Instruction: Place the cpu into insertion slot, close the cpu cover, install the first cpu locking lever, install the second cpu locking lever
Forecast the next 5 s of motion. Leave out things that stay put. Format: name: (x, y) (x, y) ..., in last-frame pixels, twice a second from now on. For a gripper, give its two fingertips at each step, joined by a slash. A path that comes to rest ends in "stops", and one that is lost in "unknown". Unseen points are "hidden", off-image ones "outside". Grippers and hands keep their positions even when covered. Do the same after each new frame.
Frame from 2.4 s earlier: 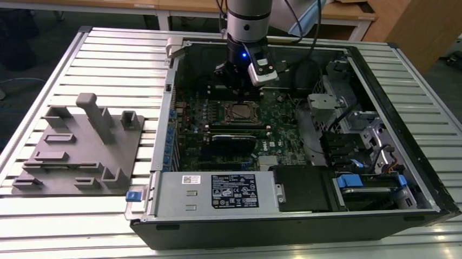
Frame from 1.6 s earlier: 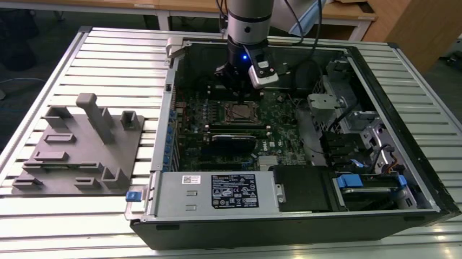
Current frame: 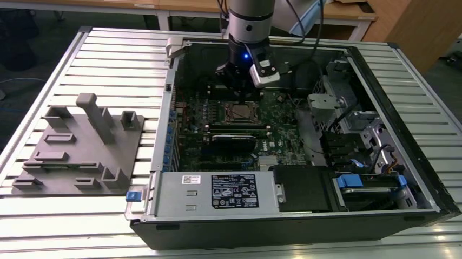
gripper: (242, 107)/(241, 107) (243, 109)/(243, 109) (243, 112)/(243, 112) (244, 114)/(244, 114) (244, 116)/(244, 116) (244, 118)/(244, 118) (244, 119)/(244, 119) stops

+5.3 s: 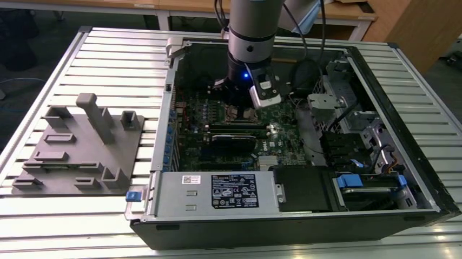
gripper: (240, 120)/(240, 120) (238, 122)/(238, 122) (237, 123)/(237, 123) (236, 125)/(236, 124) (236, 125)/(236, 125) (235, 125)/(235, 125) stops

